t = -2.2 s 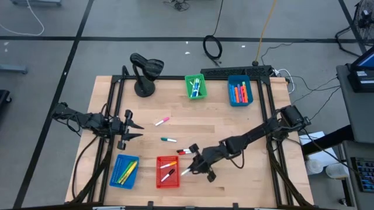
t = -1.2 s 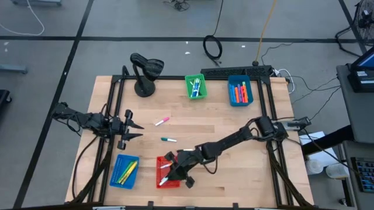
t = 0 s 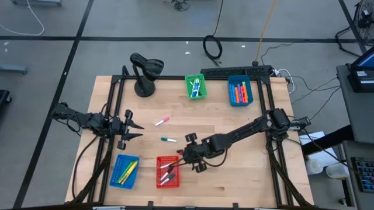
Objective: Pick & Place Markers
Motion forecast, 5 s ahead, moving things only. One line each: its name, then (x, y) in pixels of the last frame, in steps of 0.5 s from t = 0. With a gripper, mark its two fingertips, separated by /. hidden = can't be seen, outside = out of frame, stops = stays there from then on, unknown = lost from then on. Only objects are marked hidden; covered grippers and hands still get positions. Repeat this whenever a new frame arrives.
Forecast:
white marker with red cap: (186, 152) (186, 152) (186, 153) (185, 151) (187, 151) (187, 151) (186, 151) (191, 152) (187, 164) (176, 171) (166, 176)
robot's right gripper: (188, 157)/(187, 152) (187, 155)/(186, 150) (187, 154)/(186, 150) (186, 156)/(185, 152) (186, 153)/(184, 149) (192, 152)/(191, 148) (196, 151)/(196, 150) (192, 152)/(192, 151) (188, 165)/(187, 164) (176, 174)/(176, 173) (169, 179)/(168, 177)

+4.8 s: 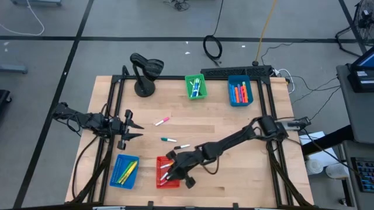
white marker with red cap: (168, 177) (163, 174) (162, 173) stops
white marker with black cap: (182, 147) (182, 147) (182, 147) (182, 147) (182, 147) (182, 147) (182, 147) (181, 147) (181, 145) (185, 148) (179, 168)
robot's right gripper: (168, 179)/(168, 178) (169, 180)/(167, 176) (176, 159)/(175, 155) (182, 145)/(181, 141) (183, 149)/(183, 145) (182, 150)/(181, 146) (181, 150)/(180, 143) (185, 151)/(184, 145) (189, 148)/(189, 147) (186, 148)/(186, 147) (177, 172)/(176, 171)

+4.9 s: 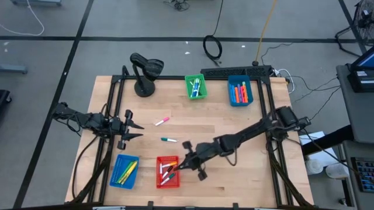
white marker with black cap: (179, 167) (176, 170) (173, 173) (175, 175) (176, 176) (176, 176) (176, 176) (175, 175) (174, 175) (174, 174) (173, 171)
robot's left gripper: (144, 129)/(143, 135) (144, 129)/(143, 135) (144, 129)/(143, 135) (144, 129)/(143, 135) (141, 126)/(140, 131) (141, 129)/(139, 134) (154, 129)/(154, 134) (171, 136)/(171, 141) (170, 140)/(170, 145) (168, 141)/(168, 142) (168, 133)/(168, 134)
robot's right gripper: (180, 169)/(180, 167) (170, 177)/(169, 176) (170, 178)/(168, 175) (179, 168)/(176, 162) (207, 148)/(205, 144) (228, 135)/(227, 131) (227, 133)/(226, 129) stops

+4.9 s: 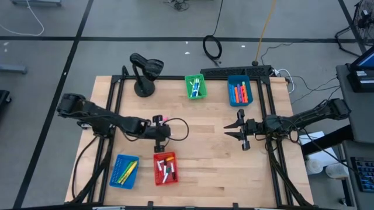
white marker with teal cap: hidden (162, 157) (162, 163) (163, 168) (163, 171) stops
white marker with pink cap: (162, 121) (162, 121) (162, 121) (162, 121) (162, 121) hidden hidden hidden hidden hidden (165, 174)
robot's left gripper: (169, 133)/(169, 135) (169, 155)/(169, 156) (171, 166)/(170, 169) (171, 156)/(170, 164) (161, 122)/(164, 129) (161, 119)/(164, 125) (160, 121)/(162, 125) (161, 125)/(161, 126) (166, 149)/(166, 150) (166, 165)/(165, 169) (168, 163)/(167, 169)

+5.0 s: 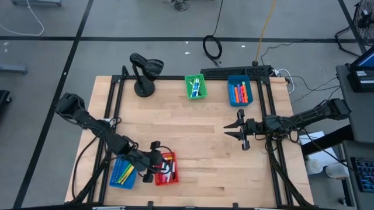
robot's left gripper: (168, 163)/(167, 169) (169, 161)/(167, 168) (156, 145)/(154, 152) (146, 134)/(145, 141) (144, 131)/(142, 137) stops
robot's right gripper: (225, 132)/(224, 128) (225, 132)/(224, 128) (225, 132)/(224, 128) (229, 130)/(228, 126) (235, 126)/(235, 122) (237, 124)/(237, 120) (234, 128)/(234, 124) (234, 121)/(234, 118) (233, 126)/(233, 122) stops

